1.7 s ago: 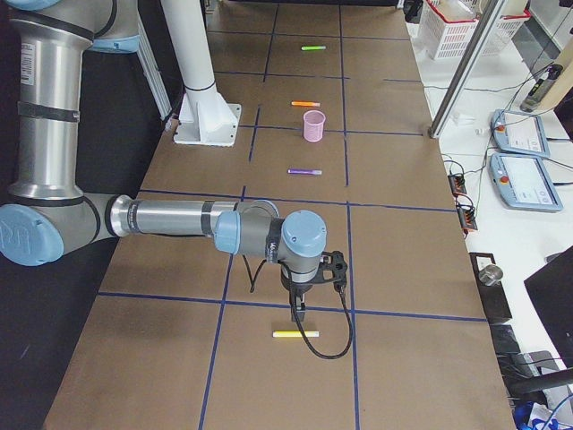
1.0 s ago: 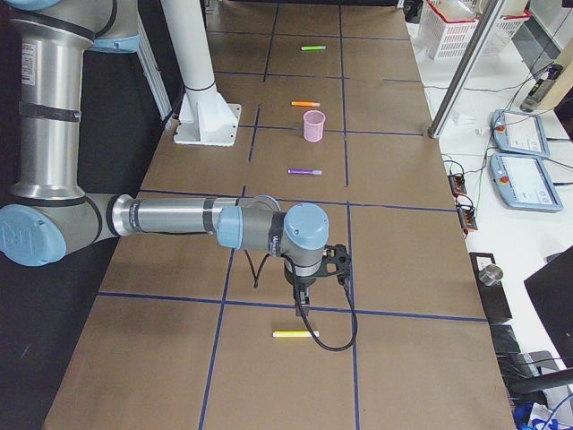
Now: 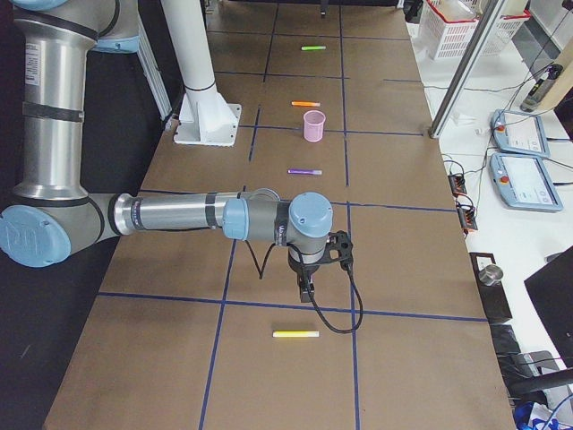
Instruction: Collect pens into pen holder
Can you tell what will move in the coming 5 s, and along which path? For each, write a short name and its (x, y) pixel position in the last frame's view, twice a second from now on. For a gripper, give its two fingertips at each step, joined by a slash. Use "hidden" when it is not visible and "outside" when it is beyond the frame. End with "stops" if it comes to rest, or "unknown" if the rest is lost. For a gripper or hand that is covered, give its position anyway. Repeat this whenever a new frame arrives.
green marker pen: (313, 48) (313, 48) (313, 48) (313, 48) (318, 46) (322, 44) (329, 44) (343, 47) (335, 75) (328, 98) (329, 106)
robot's left gripper: (325, 11)/(323, 19) (323, 31)/(323, 40) (320, 41)/(320, 49) (318, 45)/(318, 51) (318, 47)/(318, 51) (321, 47)/(321, 49) (338, 43)/(337, 44) (351, 45)/(350, 47) (340, 75)/(339, 76) (334, 98)/(333, 100) (335, 105)/(334, 107)

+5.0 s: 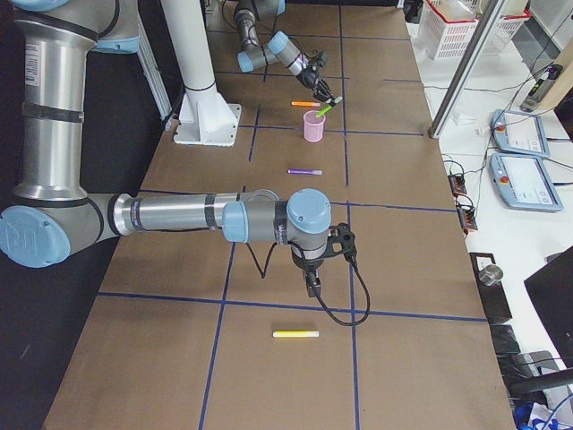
green marker pen: (329, 107) (322, 114) (316, 121) (316, 121) (316, 121) (316, 121) (316, 121) (316, 121) (316, 121) (316, 121) hidden
yellow marker pen: (295, 334) (295, 334) (295, 334) (295, 334) (295, 334) (296, 334) (296, 334) (296, 333) (312, 308) (328, 273) (342, 216)
robot's left gripper: (335, 105)/(334, 107) (325, 113)/(324, 115) (324, 104)/(320, 112) (329, 79)/(325, 89) (330, 60)/(325, 71) (329, 58)/(324, 69) stops
robot's right gripper: (305, 259)/(312, 289) (304, 260)/(310, 291) (303, 262)/(309, 294) (301, 269)/(306, 300) (302, 297)/(305, 329) (303, 314)/(305, 342) (307, 319)/(309, 342) (308, 324)/(309, 336) (315, 319)/(316, 324) (343, 265)/(345, 270) (364, 196)/(366, 200)

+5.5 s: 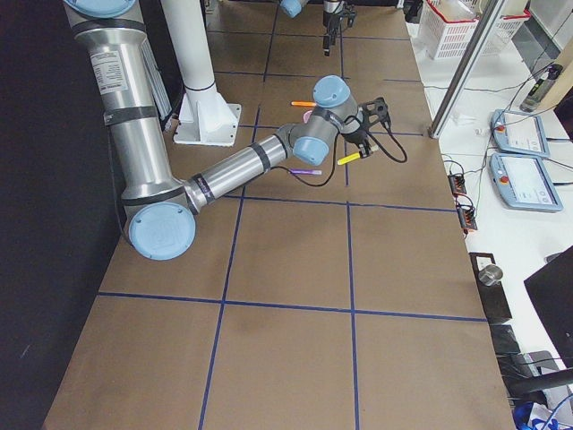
yellow marker pen: (357, 155) (344, 139) (331, 122) (321, 113) (317, 119) (316, 121) (316, 121) (316, 121) hidden hidden hidden
robot's left gripper: (333, 45)/(327, 55) (333, 45)/(328, 54) (332, 45)/(327, 55) (333, 46)/(328, 56) (332, 46)/(327, 56) (331, 48)/(327, 58) (322, 62)/(319, 73) (319, 82)/(318, 93) (316, 94)/(316, 103) (313, 98)/(313, 106) (312, 101)/(312, 107)
robot's right gripper: (368, 140)/(369, 144) (355, 115)/(356, 119) (336, 106)/(336, 109) (326, 105)/(326, 108) (324, 107)/(324, 110) (319, 102)/(320, 116) (323, 109)/(323, 125) (333, 117)/(333, 135) (333, 140)/(336, 158) (330, 146)/(333, 165) (330, 148)/(333, 167)

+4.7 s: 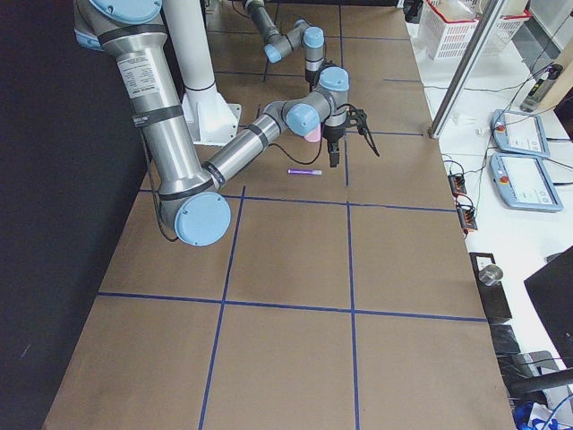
robot's left gripper: (313, 99)/(313, 107) (312, 101)/(311, 107) (311, 103)/(311, 106) (315, 99)/(315, 101) (332, 84)/(333, 86) (338, 86)/(338, 88) (334, 96)/(335, 97) (328, 104)/(328, 106) (322, 105)/(324, 109) (314, 94)/(315, 102) (314, 73)/(313, 84)

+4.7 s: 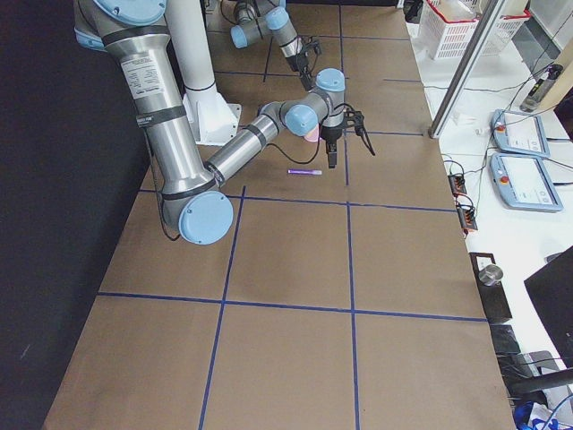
purple marker pen: (304, 172) (304, 172) (304, 172) (304, 172) (309, 164) (313, 156) (323, 139) (336, 111) (329, 110) (323, 109) (320, 114)
robot's left gripper: (314, 86)/(314, 96) (315, 70)/(312, 81) stops
robot's right gripper: (328, 149)/(330, 167) (320, 157)/(320, 173) (317, 166)/(317, 180) (313, 167)/(313, 179) (310, 170)/(311, 178) (312, 167)/(312, 170) (329, 136)/(330, 139) (342, 103)/(342, 106) (337, 95)/(337, 98) (328, 102)/(328, 105) (323, 110)/(323, 113)

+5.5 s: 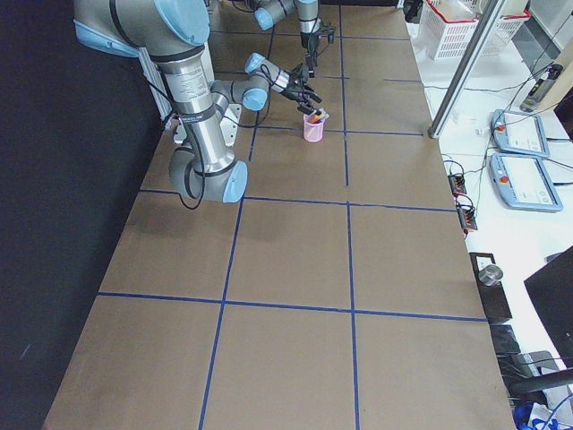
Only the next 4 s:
robot's left gripper: (315, 68)/(312, 79) (316, 66)/(314, 77) (326, 53)/(322, 63) (342, 26)/(337, 37) (348, 2)/(341, 11) outside outside stops
robot's right gripper: (321, 103)/(321, 114) (322, 101)/(320, 117) (329, 107)/(328, 124) (340, 137)/(346, 155) (332, 200)/(346, 224) (298, 257)/(308, 287) (288, 265)/(294, 296) stops

